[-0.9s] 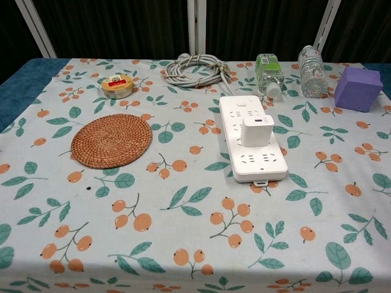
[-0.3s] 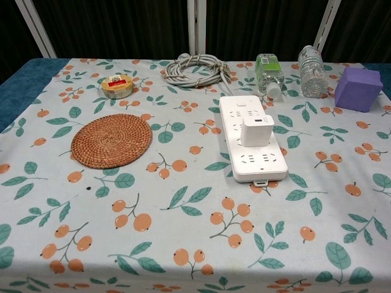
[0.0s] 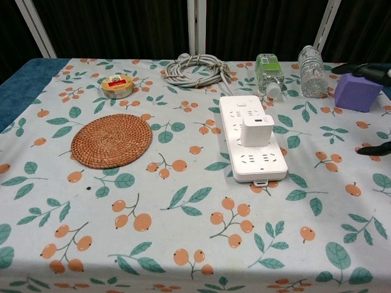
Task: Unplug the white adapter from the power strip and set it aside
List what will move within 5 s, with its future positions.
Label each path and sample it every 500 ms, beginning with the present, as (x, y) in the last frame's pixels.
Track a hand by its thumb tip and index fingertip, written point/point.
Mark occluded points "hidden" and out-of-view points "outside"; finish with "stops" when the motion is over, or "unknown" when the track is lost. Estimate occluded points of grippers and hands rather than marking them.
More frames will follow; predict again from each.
white adapter: (257, 131) (254, 131) (224, 130) (217, 130) (217, 130) (217, 130) (217, 130) (217, 130) (217, 130) (216, 130) (221, 129)
white power strip: (251, 139) (249, 139) (223, 139) (216, 139) stops
left robot hand: outside outside outside (52, 145)/(95, 96) (124, 171)/(165, 136) (181, 192)/(219, 166) (184, 192)/(219, 164) (187, 192)/(222, 164) stops
right robot hand: (357, 151)/(332, 71) (293, 158)/(270, 88) (248, 152)/(227, 80) (278, 97)/(248, 20) (277, 109)/(228, 44) (267, 136)/(208, 84) (247, 141)/(197, 108) (232, 141)/(199, 123) (230, 141)/(201, 127) (230, 140)/(201, 126) (234, 138)/(205, 124)

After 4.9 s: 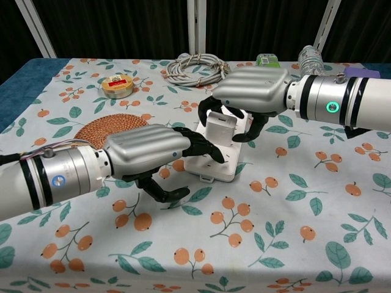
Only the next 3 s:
white adapter: (221, 129) (225, 128) (217, 115) (235, 98) (273, 111) (307, 129) (304, 128)
left robot hand: (189, 191)/(223, 162) (190, 189)/(224, 159) (190, 188)/(224, 157) (185, 181)/(219, 148) (110, 135)/(137, 96) (37, 89)/(56, 45) outside
right robot hand: (233, 139)/(204, 125) (237, 137)/(210, 122) (230, 121)/(202, 105) (249, 104)/(222, 86) (287, 103)/(255, 73) (321, 106)/(283, 64) outside

